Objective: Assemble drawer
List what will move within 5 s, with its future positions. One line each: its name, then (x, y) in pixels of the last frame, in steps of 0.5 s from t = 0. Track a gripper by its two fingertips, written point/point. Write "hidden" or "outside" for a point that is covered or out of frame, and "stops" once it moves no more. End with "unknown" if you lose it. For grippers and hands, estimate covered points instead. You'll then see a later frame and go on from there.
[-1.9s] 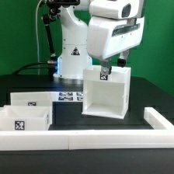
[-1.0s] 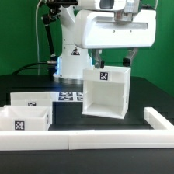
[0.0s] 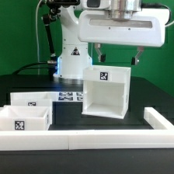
white drawer housing: (107, 92) (107, 92) (107, 92) (106, 91) (106, 91) (105, 91) (108, 97) (111, 102) (113, 103) (115, 101) (119, 101)
gripper: (105, 62)/(132, 64) (114, 64)/(138, 66) (117, 75)/(141, 77) (126, 76)/(131, 76) (128, 76)/(129, 76) (128, 76)/(129, 76) (132, 80)/(133, 80) (137, 84)/(139, 84) (139, 85)/(141, 84) (142, 84)/(143, 84) (144, 85)/(145, 85)

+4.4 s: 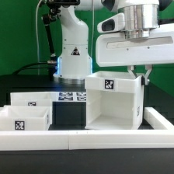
white drawer housing: (114, 101) (119, 101) (123, 100) (129, 101) (135, 104) (137, 106) (140, 108) stops
gripper: (141, 84)/(143, 84) (144, 85)/(146, 85) (145, 85)/(146, 85) (146, 87)/(147, 87) (153, 90)/(153, 91) (158, 94)/(159, 94) (153, 91)/(162, 94) (147, 74)/(167, 74) (143, 64)/(169, 63) (123, 67)/(155, 64) (118, 69)/(150, 64)

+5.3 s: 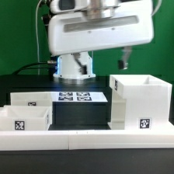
white drawer tray with knob: (24, 120) (24, 120) (24, 120) (24, 120) (24, 120) (24, 120) (24, 120) (25, 121) (28, 119) (36, 114) (43, 115)
gripper: (90, 73)/(121, 68) (60, 86)/(91, 81) (52, 90)/(83, 87) (35, 106)/(65, 103) (34, 109)/(64, 106) (34, 122)/(63, 120) (39, 124)/(60, 122) (48, 123)/(51, 123) (49, 122)/(51, 122) (55, 113)/(57, 113) (55, 114)/(57, 114)

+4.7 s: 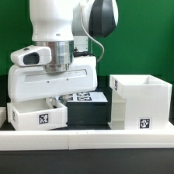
white drawer tray with knob: (38, 114) (47, 115) (53, 117) (63, 118) (70, 119) (76, 119) (86, 119) (94, 119) (97, 119) (102, 121) (102, 121)
gripper: (55, 114)/(57, 114) (58, 114)/(59, 114) (59, 114)/(60, 114) (61, 113)/(62, 113) (63, 114)/(63, 114) (73, 115)/(73, 115) (77, 116)/(76, 115) (84, 116)/(84, 116) (86, 118)/(86, 117) (91, 119)/(90, 118) (90, 120)/(90, 119)

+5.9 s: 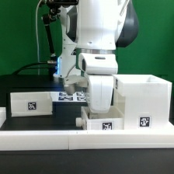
gripper: (93, 120)/(92, 119) (92, 120)/(92, 120) (94, 120)/(93, 120) (92, 121)/(91, 120) (94, 122)/(92, 118) (93, 110)/(90, 104) (77, 105)/(73, 98) (67, 109)/(63, 101) (63, 119)/(57, 109) (75, 126)/(70, 114) (78, 127)/(74, 114)

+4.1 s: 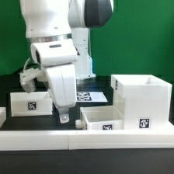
white drawer tray with knob: (103, 122) (103, 122) (106, 122) (112, 121) (113, 121) (113, 121) (112, 120) (114, 121) (115, 122) (121, 122) (128, 122)
gripper: (64, 121)/(58, 111) (78, 127)/(73, 114) (79, 127)/(75, 114) (92, 127)/(86, 115) (92, 128)/(86, 116) (92, 130)/(83, 121) (91, 131)/(83, 122) (93, 129)/(86, 120) (93, 128)/(89, 119) (105, 127)/(99, 118) (114, 127)/(108, 118)

